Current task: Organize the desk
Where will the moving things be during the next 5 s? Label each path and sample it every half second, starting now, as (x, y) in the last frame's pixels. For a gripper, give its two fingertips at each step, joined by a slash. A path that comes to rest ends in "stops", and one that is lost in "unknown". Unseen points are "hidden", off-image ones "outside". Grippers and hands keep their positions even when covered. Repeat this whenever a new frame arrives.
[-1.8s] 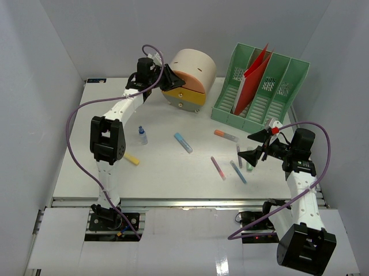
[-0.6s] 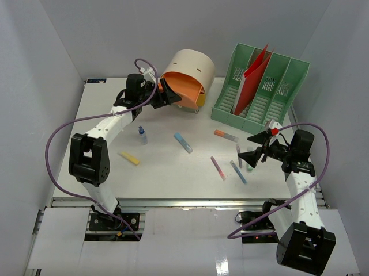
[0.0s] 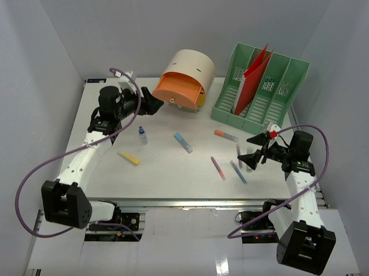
small clear bottle with blue cap: (143, 136) (143, 136) (143, 136) hidden hidden (144, 136) (144, 137) (154, 114) (170, 87) (179, 75) (178, 79)
robot's left gripper: (149, 101)/(162, 102) (132, 131)/(148, 134) (133, 136)/(148, 137) (139, 128)/(150, 128) (138, 133)/(149, 132) (139, 134)/(147, 132) (140, 132)/(146, 131) (152, 110)/(156, 108) (168, 82)/(170, 77) (178, 75)/(180, 69) (178, 75)/(181, 69)

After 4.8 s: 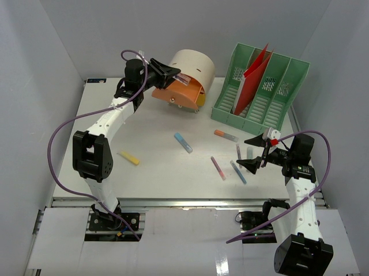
orange drawer: (178, 91) (178, 91) (178, 92) (178, 93) (178, 93) (178, 93) (178, 93) (180, 93) (183, 94) (184, 94) (187, 95)
small clear bottle with blue cap: (178, 77) (178, 81) (178, 85) (178, 89) hidden hidden hidden hidden hidden hidden hidden
robot's left gripper: (177, 76)/(180, 70) (179, 75)/(182, 70) (178, 78)/(182, 73) (173, 80)/(182, 72) (155, 70)/(169, 64) (139, 80)/(140, 80) (147, 86)/(147, 86) (160, 88)/(162, 88) (148, 79)/(153, 78) (152, 90)/(152, 90) (161, 98)/(165, 98)

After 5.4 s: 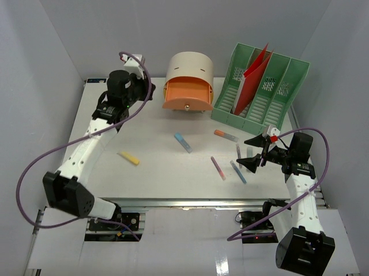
orange drawer: (187, 95) (187, 95) (188, 91) (190, 83) (189, 81) (188, 81) (188, 81) (188, 81) (188, 81) (187, 82) (185, 84)
yellow drawer: (188, 96) (188, 96) (188, 96) (189, 95) (189, 95) (188, 95) (188, 95) (188, 95) (188, 95) (187, 97) (183, 102)
robot's left gripper: (154, 86)/(155, 86) (176, 115)/(176, 115) (185, 107)/(188, 114) (180, 79)/(191, 92) (176, 83)/(190, 92) (166, 99)/(182, 101) (174, 109)/(181, 104) (183, 99)/(188, 95) (186, 97)/(188, 94) (183, 103)/(185, 101) (179, 115)/(184, 110)

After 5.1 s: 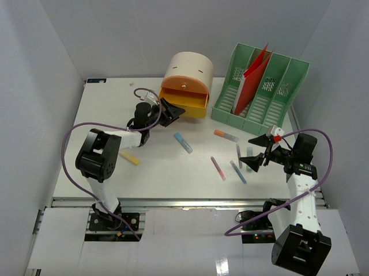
orange highlighter: (226, 136) (226, 136) (226, 136) (226, 136) (226, 136) (213, 126) (184, 98) hidden hidden hidden hidden
robot's left gripper: (178, 116)/(184, 110) (161, 118)/(172, 116) (145, 143)/(158, 140) (142, 150)/(155, 148) (141, 153)/(154, 151) (146, 159)/(157, 154) (155, 166)/(163, 158) (157, 167)/(165, 159) (169, 157)/(183, 149) (177, 148)/(189, 141) (177, 148)/(188, 143)
robot's right gripper: (240, 157)/(248, 141) (230, 160)/(238, 145) (224, 147)/(231, 132) (223, 144)/(229, 130) (224, 141)/(226, 135) (220, 143)/(221, 139) (186, 103)/(186, 97) (181, 99)/(183, 93) (194, 101)/(200, 86) (229, 146)/(238, 134) (232, 140)/(240, 127)

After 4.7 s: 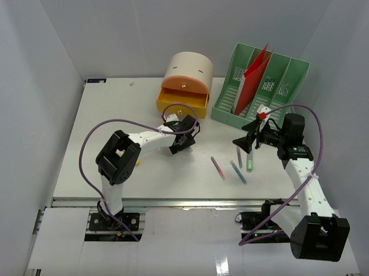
blue highlighter: (183, 143) hidden hidden (173, 128) (180, 98) (190, 95) (195, 98) stops
robot's left gripper: (177, 150)/(188, 144) (177, 148)/(187, 143) (175, 151)/(179, 149) (173, 141)/(177, 139) (185, 91)/(186, 87) (185, 100)/(189, 89) (177, 96)/(184, 84) (137, 127)/(153, 126) (130, 143)/(147, 142) (127, 144)/(144, 143) (126, 145)/(143, 143)
robot's right gripper: (232, 141)/(241, 128) (232, 140)/(240, 127) (232, 141)/(240, 127) (232, 141)/(240, 127) (234, 140)/(243, 126) (234, 140)/(243, 127) (231, 155)/(234, 138) (203, 144)/(201, 134) (233, 144)/(247, 135) (248, 154)/(261, 152) (244, 158)/(256, 157)

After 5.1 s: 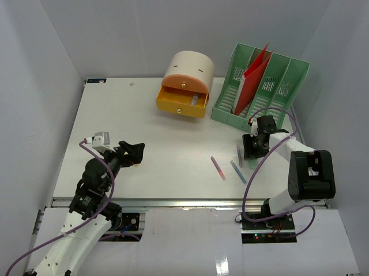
green highlighter: (251, 158) (252, 157) hidden hidden hidden (185, 100) stops
yellow highlighter: (129, 158) hidden hidden hidden hidden (129, 158) (128, 158) (145, 135) (171, 94) (177, 94) (174, 93)
robot's left gripper: (126, 145)/(143, 143) (129, 151)/(145, 147) (138, 162)/(151, 154) (137, 167)/(149, 157) (135, 167)/(146, 155) (124, 167)/(136, 153) (125, 164)/(133, 156) (132, 157)/(135, 154) (171, 99)/(173, 96) (180, 96)/(184, 86) (168, 99)/(176, 90)
robot's right gripper: (245, 158)/(256, 157) (248, 155)/(253, 154) (199, 121)/(200, 116) (180, 96)/(181, 91) (183, 104)/(186, 92) (218, 141)/(221, 129) (225, 140)/(227, 130) (225, 141)/(227, 129) (225, 140)/(228, 129) (226, 141)/(228, 130) (212, 161)/(209, 148)

